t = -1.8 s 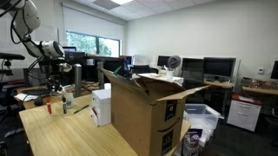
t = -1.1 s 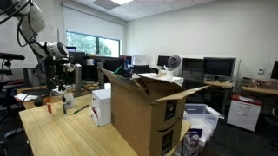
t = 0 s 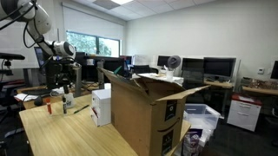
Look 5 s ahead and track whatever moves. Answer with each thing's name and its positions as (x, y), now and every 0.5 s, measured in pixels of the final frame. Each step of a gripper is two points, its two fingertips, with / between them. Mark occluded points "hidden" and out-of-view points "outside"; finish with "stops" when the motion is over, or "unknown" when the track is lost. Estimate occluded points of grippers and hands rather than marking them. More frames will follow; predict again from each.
black-capped marker: (64, 105) (64, 105) (64, 105) (64, 105) (64, 105) (64, 105) (64, 105) (65, 105) (67, 104) (67, 95) (63, 82)
gripper: (70, 88)/(59, 88) (75, 81)/(63, 81) (78, 80)/(67, 79) (77, 93)/(68, 90) (70, 104)/(63, 100) (66, 104)/(60, 101) (64, 105)/(59, 102) (66, 102)/(65, 102) (68, 101)/(67, 101) (68, 91)/(66, 91) (64, 78)/(62, 78)

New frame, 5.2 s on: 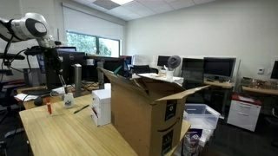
black-capped marker: (62, 80) (62, 82) (63, 85) (65, 89) (66, 92) (65, 95) stops
red marker: (49, 107) (49, 107) (49, 107) (49, 107) (49, 107) (49, 107) (49, 107) (49, 107) (48, 107) (46, 110) (40, 122)
gripper: (62, 75)/(60, 75) (62, 75)/(59, 75) (63, 80)/(60, 80) (64, 82)/(62, 82) (66, 83)/(63, 83) (62, 88)/(59, 88) (64, 87)/(56, 85) (65, 95)/(55, 93) (56, 104)/(47, 102) (55, 106)/(45, 104) (56, 107)/(46, 105)

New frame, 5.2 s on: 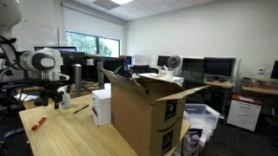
red marker: (40, 123) (45, 123) (45, 123) (42, 123) (45, 123) (42, 123) (44, 123) (42, 123) (44, 123) (41, 124) (39, 122)
gripper: (56, 109)/(46, 106) (58, 112)/(46, 109) (60, 115)/(46, 113) (61, 119)/(47, 116) (56, 123)/(41, 120) (52, 126)/(36, 123) (52, 124)/(36, 122) (52, 123)/(36, 121) (48, 127)/(36, 125) (44, 127)/(38, 126) (40, 126)/(37, 125)

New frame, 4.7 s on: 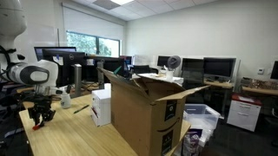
red marker: (40, 124) (39, 121) (42, 117) (49, 113) (57, 109) (65, 107) (70, 106) (74, 107) (76, 106) (79, 106) (81, 106)
gripper: (41, 127)/(37, 126) (39, 124)/(36, 123) (40, 119)/(37, 119) (46, 115)/(42, 114) (59, 111)/(56, 111) (66, 108)/(63, 108) (72, 107)/(69, 107) (76, 109)/(73, 109) (77, 108)/(75, 107) (80, 107)/(78, 107) (83, 107)/(80, 107)

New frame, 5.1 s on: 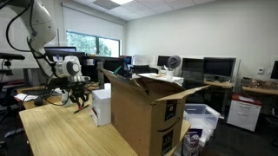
red marker: (81, 106) (82, 107) (80, 107) (77, 107) stops
gripper: (83, 107)/(80, 107) (85, 107)/(82, 108) (82, 109)/(79, 110) (76, 109)/(73, 110) (74, 109)/(71, 109) (77, 109)/(71, 108) (79, 109)/(68, 107) (72, 110)/(61, 108) (74, 110)/(63, 108) (76, 109)/(65, 107) (77, 110)/(66, 108)

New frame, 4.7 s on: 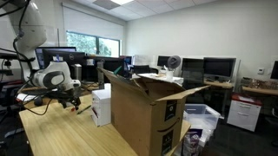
red marker: (76, 107) (76, 107) (76, 107) (77, 107) (78, 107) (76, 105) (73, 104) (70, 102) (67, 94) (61, 91) (57, 90)
gripper: (77, 109)/(66, 108) (77, 110)/(67, 109) (77, 111)/(69, 110) (76, 111)/(72, 110) (75, 111)/(73, 110) (74, 112)/(71, 112) (70, 111)/(67, 112) (67, 105)/(64, 106) (65, 96)/(62, 97) (60, 90)/(56, 91) (55, 88)/(52, 89)

